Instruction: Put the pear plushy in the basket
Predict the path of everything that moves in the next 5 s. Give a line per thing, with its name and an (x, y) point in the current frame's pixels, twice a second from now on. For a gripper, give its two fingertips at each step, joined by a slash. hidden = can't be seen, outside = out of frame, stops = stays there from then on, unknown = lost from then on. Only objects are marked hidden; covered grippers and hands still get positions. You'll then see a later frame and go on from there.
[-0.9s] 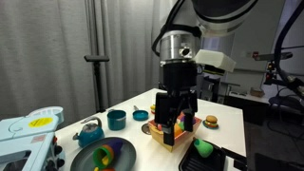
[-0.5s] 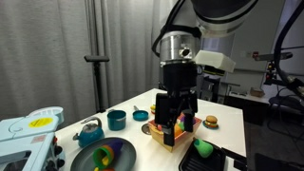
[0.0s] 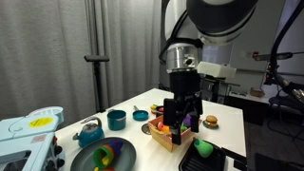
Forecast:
green pear plushy: (203, 148) (203, 148) (203, 148) (203, 148) (203, 148) (204, 148) (207, 151) (208, 151) (201, 142) (193, 132) (185, 121)
gripper: (194, 131)/(177, 143) (201, 124)/(188, 135) (212, 127)/(198, 137) (213, 129)/(198, 138) (208, 126)/(193, 134) (213, 132)/(199, 141) (210, 140)/(198, 151) (207, 143)/(197, 150) (204, 143)/(200, 146) (194, 134)/(191, 135) (183, 117)/(180, 118)

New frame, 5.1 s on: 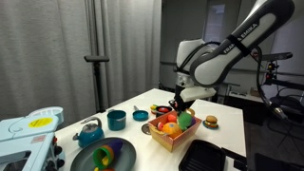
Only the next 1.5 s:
green pear plushy: (184, 120) (175, 110) (170, 114) (166, 118)
gripper: (182, 115)/(178, 116) (175, 106)/(172, 107) (174, 107)/(165, 108) (175, 100)/(160, 101)

